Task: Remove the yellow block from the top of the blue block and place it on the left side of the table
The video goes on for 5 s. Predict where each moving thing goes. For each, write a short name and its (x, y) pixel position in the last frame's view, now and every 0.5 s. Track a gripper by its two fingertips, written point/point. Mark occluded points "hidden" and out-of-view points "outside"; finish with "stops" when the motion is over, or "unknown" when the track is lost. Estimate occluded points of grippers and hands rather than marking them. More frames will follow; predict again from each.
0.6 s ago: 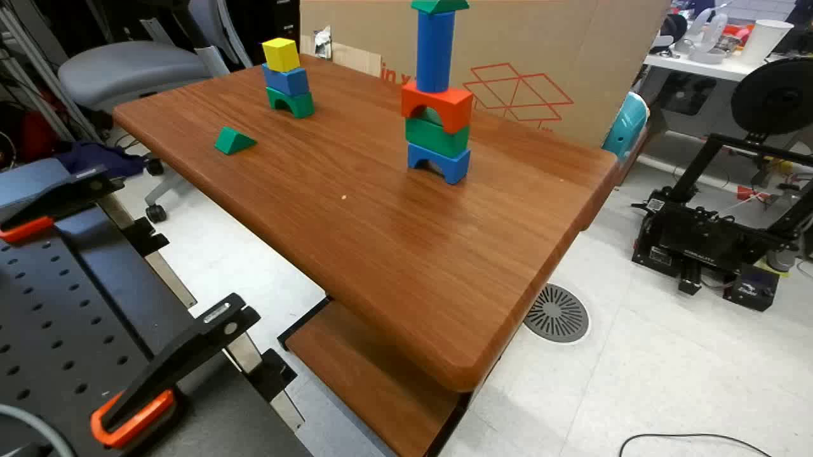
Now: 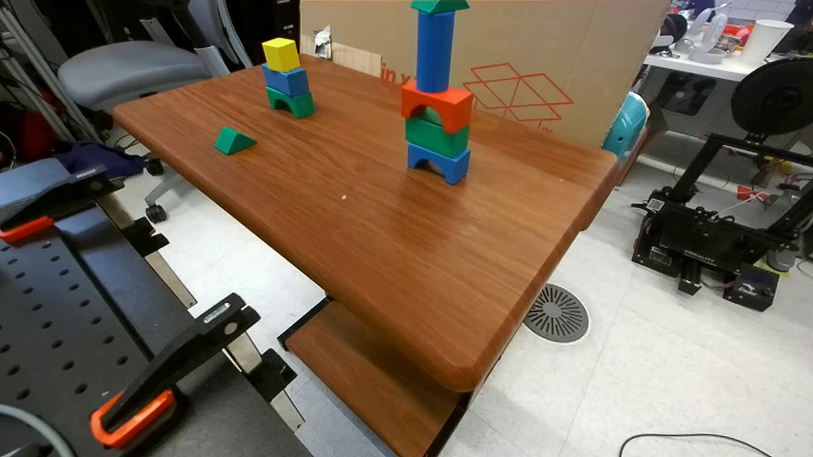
yellow cube block: (281, 55) (281, 55) (281, 55) (281, 55) (281, 55) (280, 54) (280, 53) (275, 49) (246, 44) (213, 71) (210, 88)
robot gripper: outside outside outside outside outside (294, 22)/(257, 12) (291, 41)/(264, 30) (285, 53)/(265, 41) (255, 48)/(237, 37) (222, 73)/(202, 62) (219, 83)/(192, 74)

